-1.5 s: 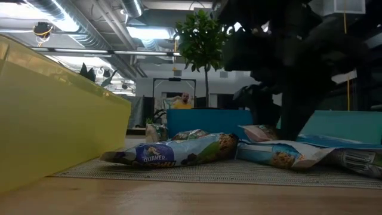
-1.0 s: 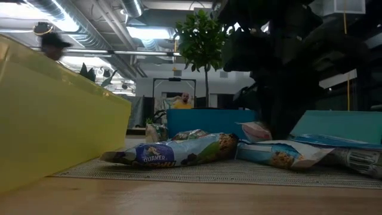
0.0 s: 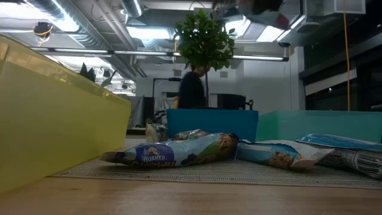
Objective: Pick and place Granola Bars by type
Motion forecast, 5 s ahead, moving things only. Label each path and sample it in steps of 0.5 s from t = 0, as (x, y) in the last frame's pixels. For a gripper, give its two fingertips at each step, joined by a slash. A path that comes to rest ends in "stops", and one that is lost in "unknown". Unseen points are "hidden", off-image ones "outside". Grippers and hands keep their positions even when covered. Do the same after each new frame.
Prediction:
pink and white granola bar: (263, 14) (272, 35) (282, 56) (289, 80) (289, 107) hidden hidden hidden hidden hidden hidden
robot's left gripper: outside outside outside outside outside (127, 6)/outside (127, 6)/outside (127, 6)/outside (123, 6)/outside (125, 4)/outside outside
robot's right gripper: (254, 14)/(254, 15) (277, 18)/(277, 19) (278, 36)/(278, 36) (280, 78)/(280, 79) (280, 109)/(280, 109) (285, 117)/(285, 117) (284, 116)/(285, 117) (270, 94)/(271, 97) (288, 45)/(286, 52) outside/(364, 2) outside

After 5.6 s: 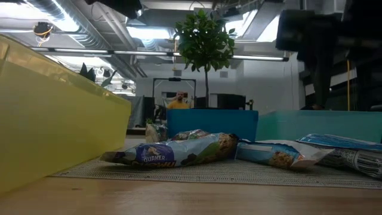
blue Quaker Chewy granola bar: (347, 153) (347, 153) (347, 153) (352, 152) (343, 127) (286, 89) (230, 56) (222, 54) (214, 52) (210, 79) hidden
robot's left gripper: (135, 17)/(139, 10) (142, 19)/(145, 10) (142, 18)/(146, 10) (142, 18)/(145, 10) (144, 16)/(148, 8) (144, 16)/(148, 7) (146, 15)/(146, 9) (152, 21)/(151, 19) (157, 31)/(159, 29) (159, 34)/(162, 32) (159, 34)/(163, 33)
robot's right gripper: outside/(319, 106) (352, 144)/(294, 126) (347, 164)/(290, 149) (328, 161)/(312, 157) (315, 139)/(304, 137) (279, 81)/(271, 82) (251, 60)/(249, 62) (226, 38)/(226, 39) (226, 43)/(226, 44) (221, 79)/(222, 80) (222, 104)/(222, 104)

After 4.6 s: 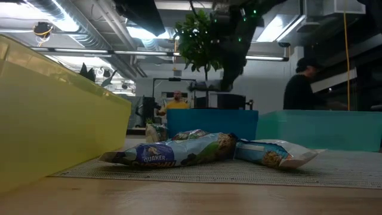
robot's left gripper: (159, 34)/(162, 32) (160, 35)/(163, 34) (160, 37)/(165, 35) (160, 38)/(164, 36) (156, 26)/(159, 23) (140, 11)/(142, 7) (135, 1)/outside outside outside stops
robot's right gripper: (223, 85)/(223, 86) (222, 106)/(223, 107) (223, 115)/(223, 116) (220, 103)/(220, 105) (225, 75)/(223, 79) (250, 27)/(245, 34) outside outside (223, 62)/(243, 82) (242, 133)/(267, 134) (244, 161)/(269, 154)

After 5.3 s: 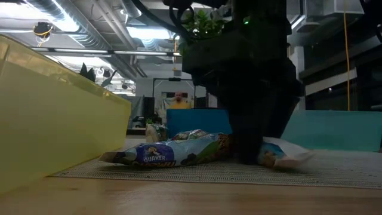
blue and white granola bar: (275, 152) (294, 130) (300, 64) hidden hidden hidden hidden hidden hidden hidden hidden
robot's right gripper: (249, 162)/(265, 157) (283, 140)/(284, 139) (282, 35)/(282, 36) outside outside outside outside outside outside outside outside

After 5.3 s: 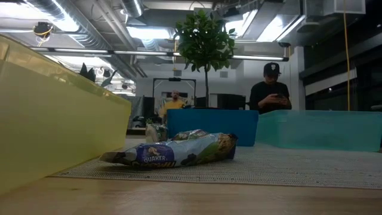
blue and white granola bar: hidden hidden (43, 21) (39, 59) hidden hidden hidden hidden hidden hidden hidden
robot's left gripper: outside outside (81, 6)/(81, 4) (63, 57)/(63, 56) (60, 99)/(58, 99) (67, 109)/(62, 109) (90, 69)/(80, 66) outside outside outside outside
robot's right gripper: outside outside outside outside outside outside (252, 9)/(246, 16) outside outside/(198, 4) (218, 25)/(182, 43) (221, 95)/(182, 102)

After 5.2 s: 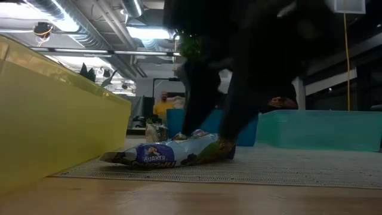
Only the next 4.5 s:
blue Quaker Chewy granola bar: (173, 152) (170, 151) (168, 138) (185, 93) (230, 28) (247, 1) (239, 5) (226, 30) (213, 67) (206, 103)
robot's right gripper: (223, 138)/(187, 135) (209, 158)/(189, 151) (201, 153)/(195, 152) (196, 93)/(193, 96) (233, 9)/(233, 15) outside outside/(241, 1) (226, 38)/(226, 39) (220, 79)/(219, 80) (213, 102)/(213, 103)

